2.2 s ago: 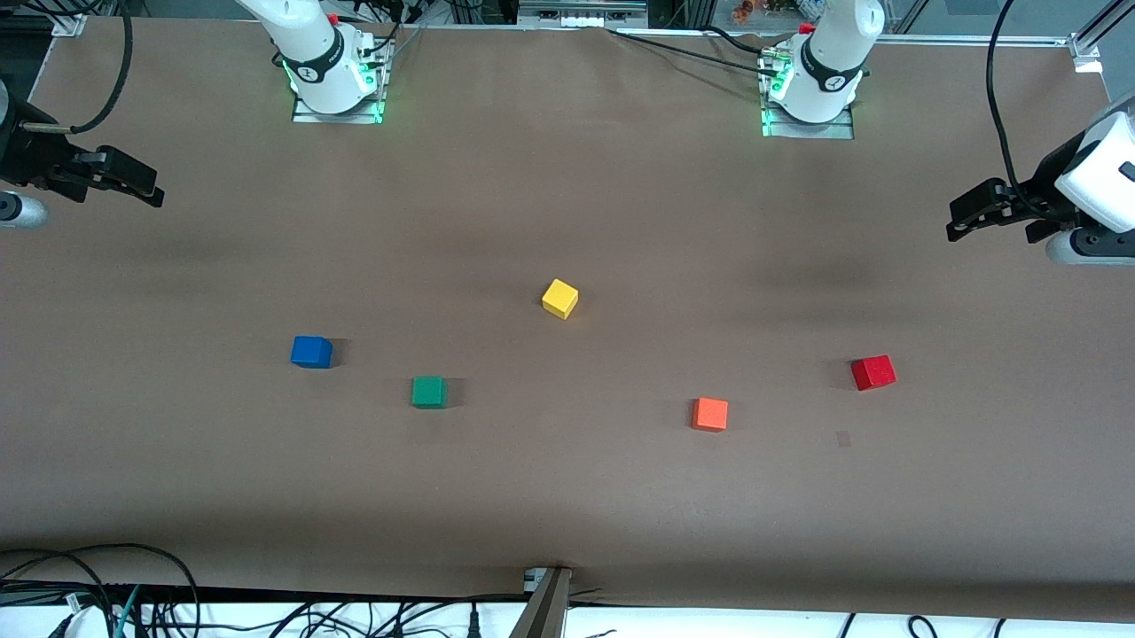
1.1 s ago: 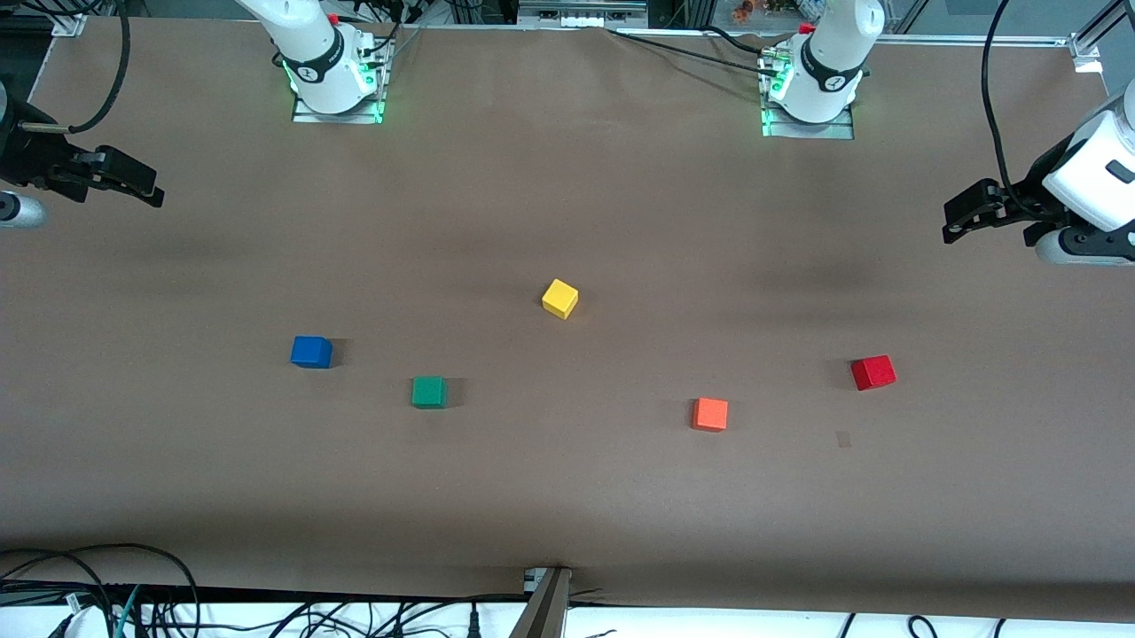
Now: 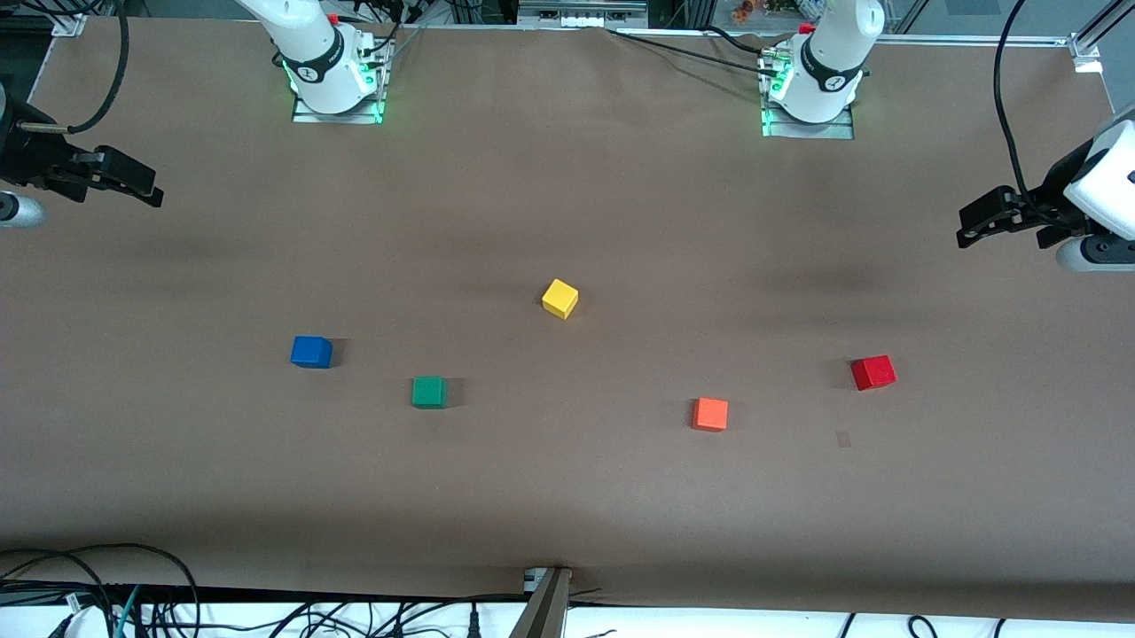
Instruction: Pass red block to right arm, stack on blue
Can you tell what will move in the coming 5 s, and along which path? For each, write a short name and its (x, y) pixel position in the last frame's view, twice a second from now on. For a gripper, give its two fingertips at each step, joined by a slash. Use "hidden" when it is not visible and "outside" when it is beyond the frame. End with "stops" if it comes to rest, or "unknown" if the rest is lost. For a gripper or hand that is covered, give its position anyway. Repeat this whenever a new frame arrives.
robot's left gripper: (962, 240)/(1035, 240) (962, 240)/(1036, 240) (958, 242)/(1031, 242) (971, 260)/(1048, 260) (1074, 252)/outside outside (1116, 303)/outside (1039, 335)/(1063, 383) (978, 350)/(994, 396) (926, 356)/(936, 403) (895, 355)/(901, 402)

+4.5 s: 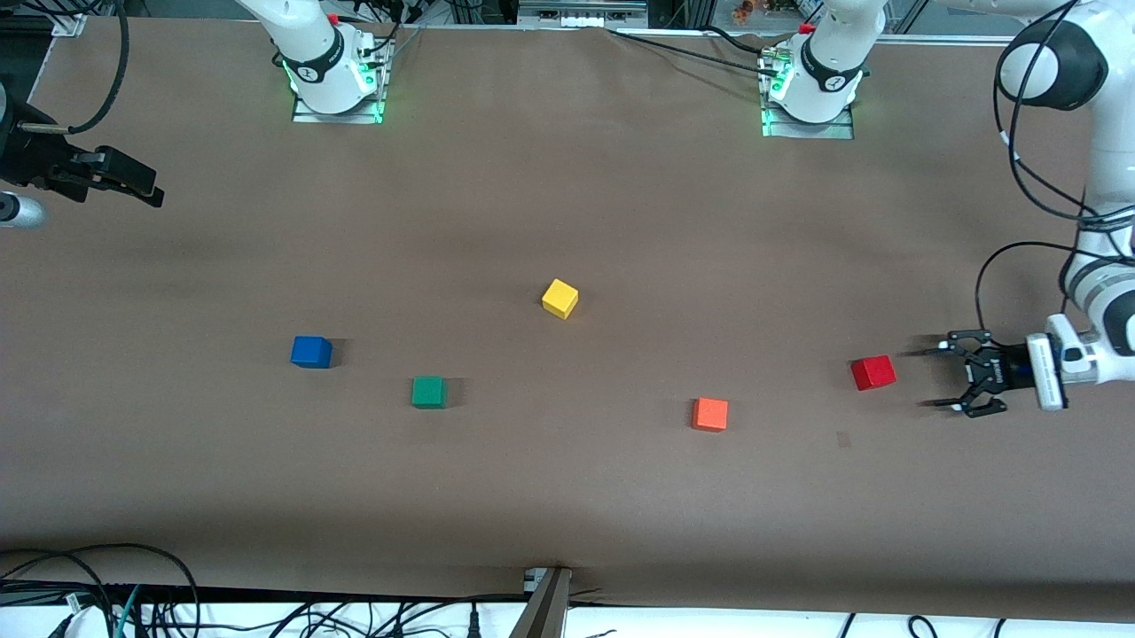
red block: (873, 372) (873, 372) (873, 372) (873, 372) (872, 374) (868, 378) (806, 377) (707, 355) (619, 330) (586, 321) (553, 311)
robot's left gripper: (926, 356)/(937, 403) (895, 355)/(901, 402) (882, 354)/(889, 400) (881, 353)/(887, 400) (875, 363)/(879, 391) (872, 368)/(876, 396) (811, 368)/(810, 398) (712, 345)/(704, 377) (625, 316)/(613, 350) (560, 291)/(548, 326) (536, 287)/(525, 324)
robot's right gripper: (88, 196)/(158, 200) (88, 196)/(158, 200) (88, 196)/(158, 200) (89, 195)/(158, 199) (89, 195)/(158, 199) (91, 193)/(160, 197) (208, 192)/(259, 187) (319, 223)/(343, 214) (399, 290)/(408, 283) (487, 304)/(503, 306) (496, 292)/(508, 295)

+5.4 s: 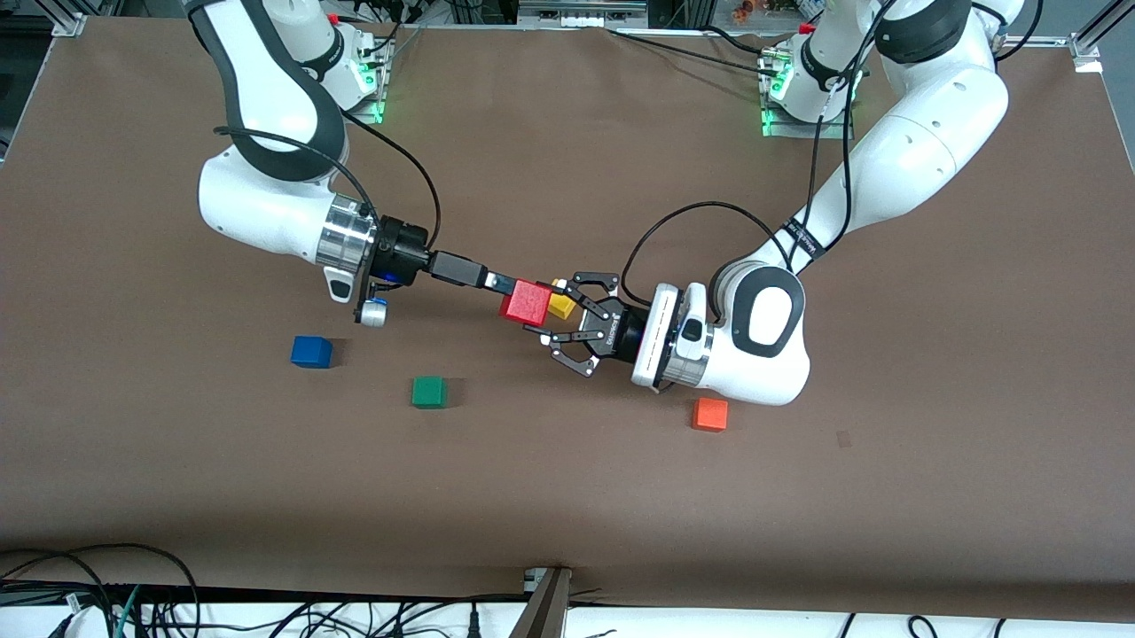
red block: (525, 303) (525, 303) (525, 304) (525, 306) (524, 307) (522, 308) (487, 305) (404, 311) (314, 324) (298, 340) (296, 346)
robot's left gripper: (536, 288)/(526, 324) (536, 288)/(526, 324) (536, 288)/(526, 325) (537, 289)/(526, 326) (551, 293)/(538, 342) (680, 327)/(667, 390) (835, 344)/(832, 407) (988, 360)/(998, 422) (1101, 332)/(1124, 399) (1068, 281)/(1095, 354) (995, 195)/(1047, 263)
robot's right gripper: (500, 285)/(514, 287) (506, 286)/(520, 289) (525, 296)/(540, 297) (533, 297)/(545, 298) (532, 299)/(543, 300) (530, 300)/(541, 300) (501, 299)/(523, 293) (381, 301)/(407, 295) (296, 321)/(326, 316) (286, 330)/(315, 332) (284, 339)/(313, 340)

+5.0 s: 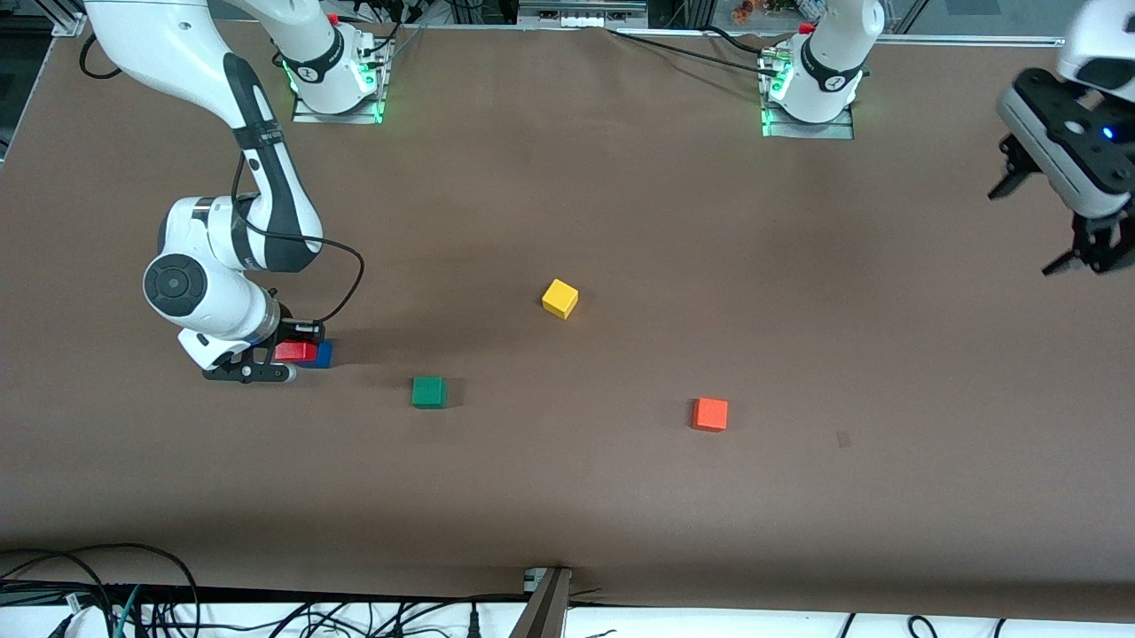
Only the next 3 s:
robot's left gripper: (999, 201)/(1049, 270) (942, 153)/(1011, 204) (975, 196)/(1053, 227) (961, 203)/(1038, 231) (955, 195)/(1030, 222) (950, 190)/(1024, 218) (950, 187)/(1024, 215)
robot's right gripper: (285, 338)/(314, 339) (284, 340)/(313, 341) (269, 335)/(318, 337) (249, 311)/(301, 313) (163, 265)/(225, 269) (47, 219)/(118, 230) (67, 221)/(131, 230)

